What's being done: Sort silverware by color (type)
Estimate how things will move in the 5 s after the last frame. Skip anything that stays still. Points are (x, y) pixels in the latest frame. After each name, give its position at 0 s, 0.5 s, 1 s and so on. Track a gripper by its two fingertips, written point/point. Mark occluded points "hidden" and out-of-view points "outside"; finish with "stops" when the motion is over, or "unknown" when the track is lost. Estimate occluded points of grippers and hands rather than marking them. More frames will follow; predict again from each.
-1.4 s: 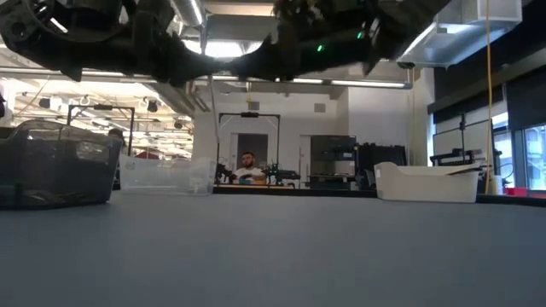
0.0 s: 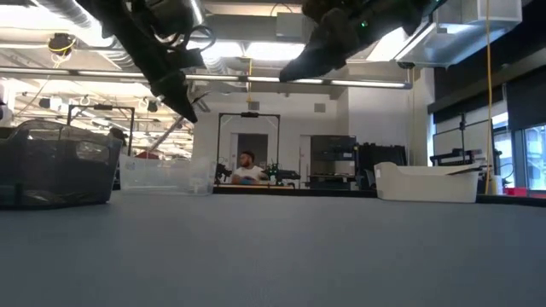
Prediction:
clear plastic utensil: (169, 130) (171, 141) (174, 153) (170, 168) (162, 187) stops
robot's left gripper: (195, 122)/(195, 122) (178, 127)/(178, 128) (179, 156)/(179, 156) (174, 159)/(174, 163) (203, 120)/(203, 121) (187, 104)/(184, 102) (169, 103)/(168, 100) (163, 95)/(161, 92) (156, 101)/(154, 98) (154, 100)/(152, 96) (149, 87)/(146, 83)
robot's right gripper: (282, 74)/(282, 79) (288, 82)/(287, 86) (288, 83)/(286, 87) (282, 107)/(281, 110) (281, 106)/(283, 108) (291, 103)/(291, 103) (327, 74)/(328, 75) (378, 62)/(378, 62) (405, 77)/(405, 77) (412, 105)/(412, 105) (423, 92)/(423, 92)

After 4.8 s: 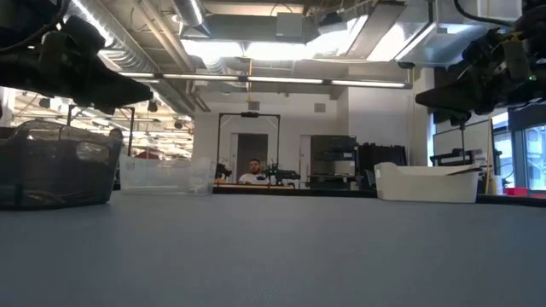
robot's left gripper: (152, 96)/(149, 92) (145, 91)/(142, 87) stops
robot's right gripper: (417, 99)/(416, 100) (425, 91)/(424, 92) stops

